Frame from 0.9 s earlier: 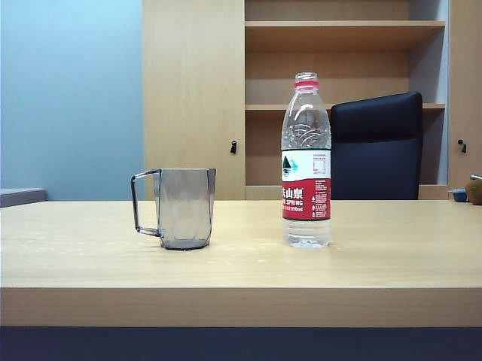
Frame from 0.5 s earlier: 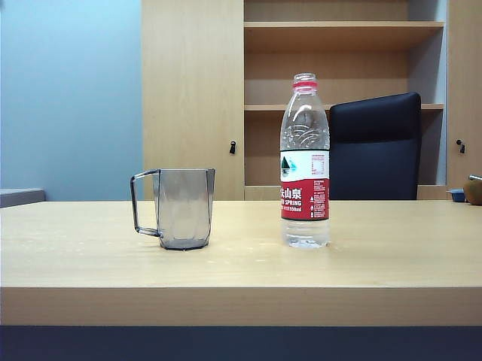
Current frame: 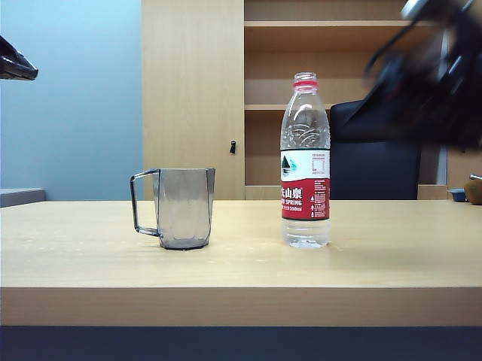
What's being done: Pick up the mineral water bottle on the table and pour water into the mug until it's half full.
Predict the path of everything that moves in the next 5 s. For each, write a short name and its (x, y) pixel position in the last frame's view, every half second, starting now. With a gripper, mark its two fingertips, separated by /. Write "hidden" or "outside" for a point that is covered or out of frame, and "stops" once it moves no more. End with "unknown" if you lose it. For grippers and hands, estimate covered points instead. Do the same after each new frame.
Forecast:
clear water bottle with red label: (306, 165) (306, 165) (298, 165) (291, 165) (288, 163) (294, 181) (276, 159) (274, 148) (271, 140) (274, 142) (278, 142)
robot's left gripper: (32, 73)/(32, 73) (31, 73)/(31, 73) (31, 73)/(31, 73) (31, 75)/(31, 75) (31, 76)/(31, 76) (27, 80)/(27, 80) stops
robot's right gripper: (361, 113)/(401, 124) (299, 184)/(350, 184) (287, 178)/(319, 178) (283, 177)/(309, 177) (282, 180)/(307, 172) (298, 196)/(311, 174) (289, 174)/(294, 148) (298, 166)/(293, 139) (293, 151)/(285, 124) (293, 143)/(284, 115) (291, 166)/(301, 139)

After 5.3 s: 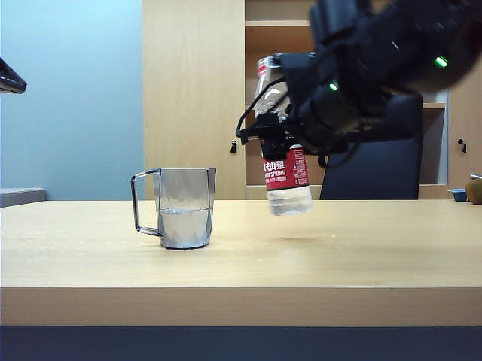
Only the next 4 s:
clear water bottle with red label: (281, 140) (282, 159) (282, 165) stops
robot's left gripper: (21, 87)/(21, 87) outside outside outside outside stops
robot's right gripper: (273, 154)/(302, 150) (259, 166)/(312, 165) (302, 152)/(360, 151) (285, 40)/(287, 40) (235, 78)/(237, 79) (391, 51)/(392, 51) outside outside outside

